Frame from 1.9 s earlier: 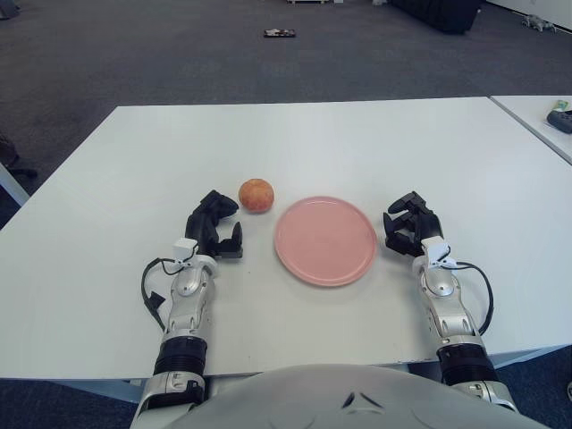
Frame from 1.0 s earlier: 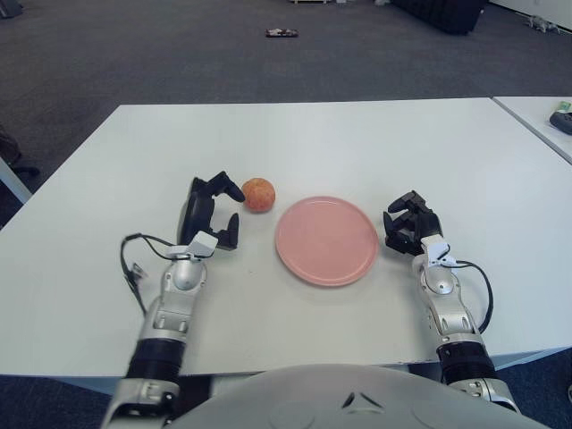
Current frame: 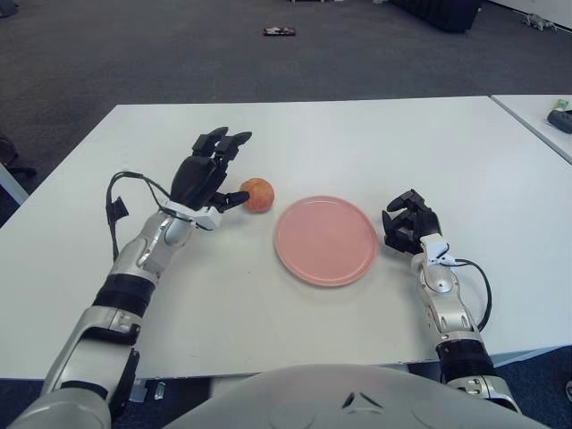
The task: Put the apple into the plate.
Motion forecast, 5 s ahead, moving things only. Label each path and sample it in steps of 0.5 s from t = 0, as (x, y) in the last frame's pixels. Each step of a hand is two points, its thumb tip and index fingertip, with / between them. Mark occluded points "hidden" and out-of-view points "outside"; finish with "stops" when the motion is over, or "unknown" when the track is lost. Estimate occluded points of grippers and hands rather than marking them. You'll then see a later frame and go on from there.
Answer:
left robot hand: (248, 195)/(251, 134) (250, 205)/(253, 136) (256, 206)/(264, 140) (261, 216)/(273, 156) (265, 217)/(278, 159) (267, 214)/(285, 159) (268, 213)/(287, 161) (265, 210)/(281, 172) (262, 209)/(280, 177) stops

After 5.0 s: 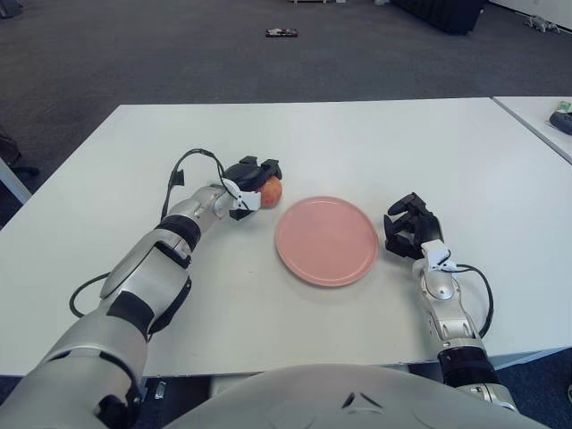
red apple: (265, 191) (265, 191) (264, 190) (269, 181) (278, 182) (292, 196) (307, 210) (314, 229) (316, 236) (323, 233) (326, 233)
left robot hand: (257, 208)/(281, 178) (257, 208)/(280, 177) (260, 206)/(278, 176) (266, 199)/(284, 165) (273, 200)/(295, 165) (283, 212)/(314, 181) (293, 225)/(333, 196) (297, 241)/(341, 222) (300, 245)/(344, 231) (304, 242)/(350, 229) (306, 241)/(353, 229)

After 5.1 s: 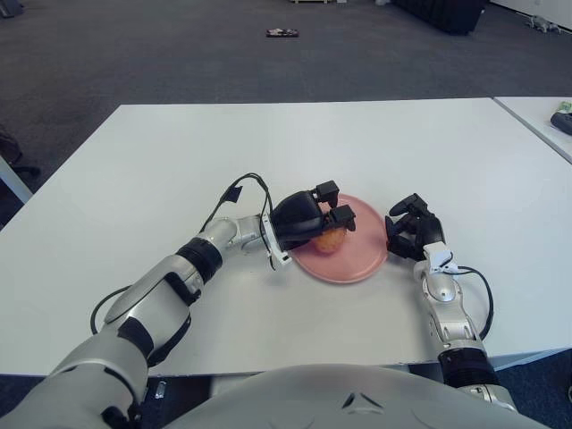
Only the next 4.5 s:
red apple: (326, 233) (330, 243) (332, 247) (335, 251) (337, 255) (337, 255) (334, 256) (327, 258) (322, 259) (317, 261)
pink plate: (337, 238) (344, 246) (344, 247) (345, 248) (345, 248) (345, 248) (342, 249) (335, 251) (330, 253) (324, 255)
left robot hand: (307, 241)/(354, 230) (314, 257)/(354, 227) (313, 247)/(348, 207) (312, 237)/(342, 187) (308, 224)/(331, 168) (290, 201)/(299, 151) (266, 188)/(270, 145) (251, 190)/(255, 164) (252, 195)/(255, 179) (253, 200)/(254, 193)
right robot hand: (387, 216)/(390, 214) (386, 216)/(389, 214) (386, 215)/(389, 213) (387, 214)/(390, 212) (387, 214)/(391, 211) (387, 213)/(390, 211) (382, 213)/(385, 211) (373, 216)/(376, 213) (367, 218)/(370, 214) (360, 220)/(364, 214)

